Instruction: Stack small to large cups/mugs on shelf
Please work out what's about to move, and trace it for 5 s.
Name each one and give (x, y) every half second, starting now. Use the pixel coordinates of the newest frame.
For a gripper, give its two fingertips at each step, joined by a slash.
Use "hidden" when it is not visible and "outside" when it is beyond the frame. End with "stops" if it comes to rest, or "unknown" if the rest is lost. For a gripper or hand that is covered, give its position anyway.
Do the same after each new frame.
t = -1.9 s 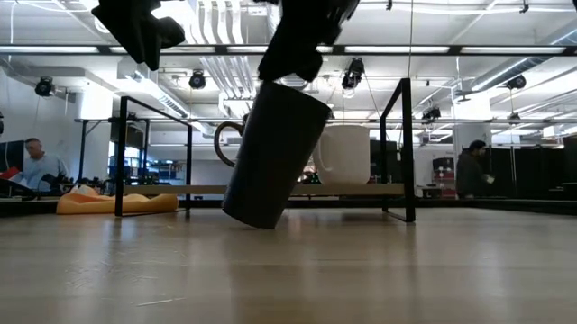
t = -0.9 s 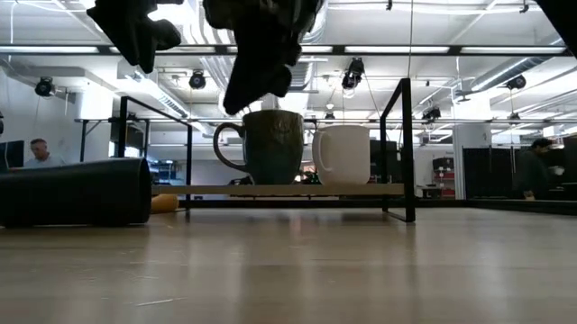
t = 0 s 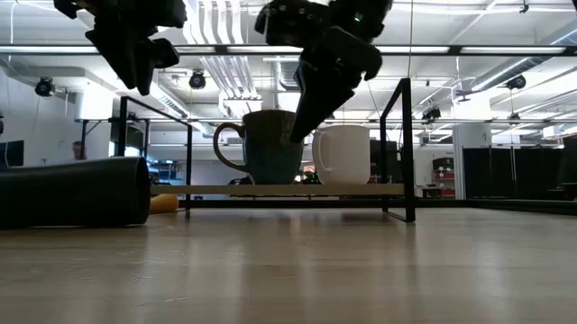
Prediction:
tall black cup: (62, 193) (57, 193) (47, 191) (30, 189) (16, 187) (32, 190) (47, 192) (44, 192) (25, 192) (12, 179) (57, 122)
robot's left gripper: (150, 93)/(139, 89) (125, 85)/(125, 75) (81, 75)/(82, 62) (5, 59)/outside outside outside outside (35, 162)/(34, 162) (38, 166)/(36, 166) (28, 164)/(27, 164) (40, 86)/(40, 85)
robot's right gripper: (293, 141)/(293, 141) (268, 75)/(267, 81) outside outside outside outside/(55, 17) (137, 123)/(143, 133) (137, 128)/(142, 137) (114, 144)/(120, 154) (36, 137)/(36, 138) (58, 30)/(58, 30)

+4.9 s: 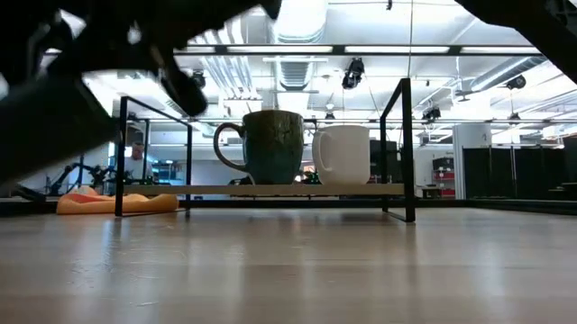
tall black cup: (41, 131) (122, 86) (151, 70) (173, 55) (185, 44) (195, 45) (204, 50) (213, 55) (214, 62) (213, 69) (212, 76)
robot's left gripper: (25, 99)/(24, 99) (60, 72)/(60, 71) (107, 76)/(107, 76) (161, 83)/(161, 83) (185, 80)/(186, 79) (190, 50)/(191, 49) (185, 57)/(186, 56) (179, 54)/(179, 54) (183, 67)/(183, 67) (172, 49)/(172, 49) (165, 11)/(165, 11)
robot's right gripper: (50, 64)/(50, 64) (142, 36)/(142, 36) (178, 38)/(178, 38) (188, 10)/(188, 10) outside (224, 20)/(224, 20) (215, 8)/(215, 8) (223, 12)/(223, 12) outside (211, 5)/(211, 5) (205, 30)/(205, 30)

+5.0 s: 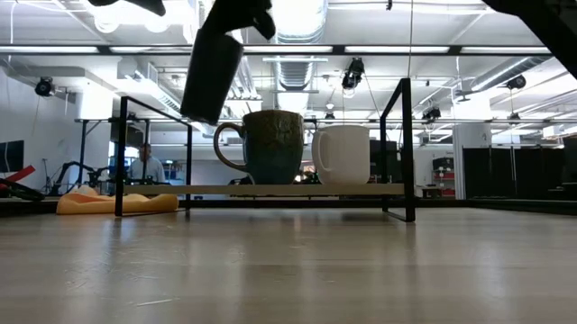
tall black cup: (212, 76) (207, 106) (210, 129) (212, 133) (210, 135) (203, 138) (196, 139) stops
robot's left gripper: (165, 11)/(165, 11) (166, 16)/(166, 16) (166, 17)/(166, 17) (167, 19)/(167, 19) (168, 19)/(168, 19) (168, 19)/(168, 19) (168, 19)/(168, 19) (168, 19)/(168, 19) (166, 24)/(166, 24) (162, 27)/(162, 27) (162, 27)/(162, 27)
robot's right gripper: (205, 30)/(205, 30) (193, 71)/(193, 71) (200, 90)/(200, 90) (201, 92)/(201, 92) (199, 99)/(199, 99) (196, 97)/(197, 97) (195, 96)/(197, 97) (189, 94)/(190, 94) (180, 80)/(180, 80) (172, 79)/(172, 79) (177, 107)/(177, 107)

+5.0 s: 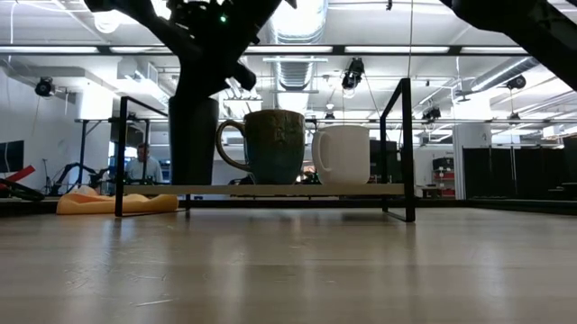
robot's left gripper: (162, 27)/(162, 27) (163, 27)/(163, 27) (162, 27)/(162, 27) outside outside outside outside outside outside outside outside
robot's right gripper: (177, 107)/(177, 107) (187, 115)/(187, 115) (179, 95)/(179, 96) outside outside outside outside outside outside (434, 20)/(434, 20) (437, 54)/(437, 54)

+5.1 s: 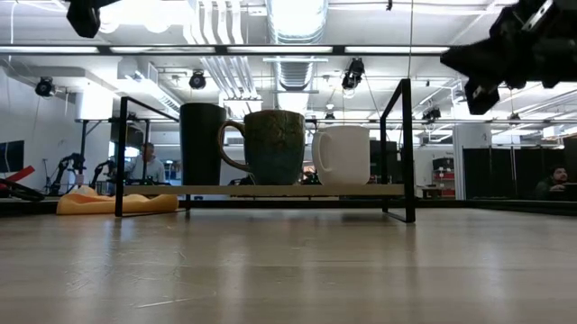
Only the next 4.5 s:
robot's left gripper: outside (133, 12)/(133, 12) (126, 47)/(126, 47) (124, 61)/(124, 61) (133, 80)/(133, 80) stops
robot's right gripper: (439, 58)/(439, 58) (441, 80)/(441, 81) (440, 89)/(440, 89) stops

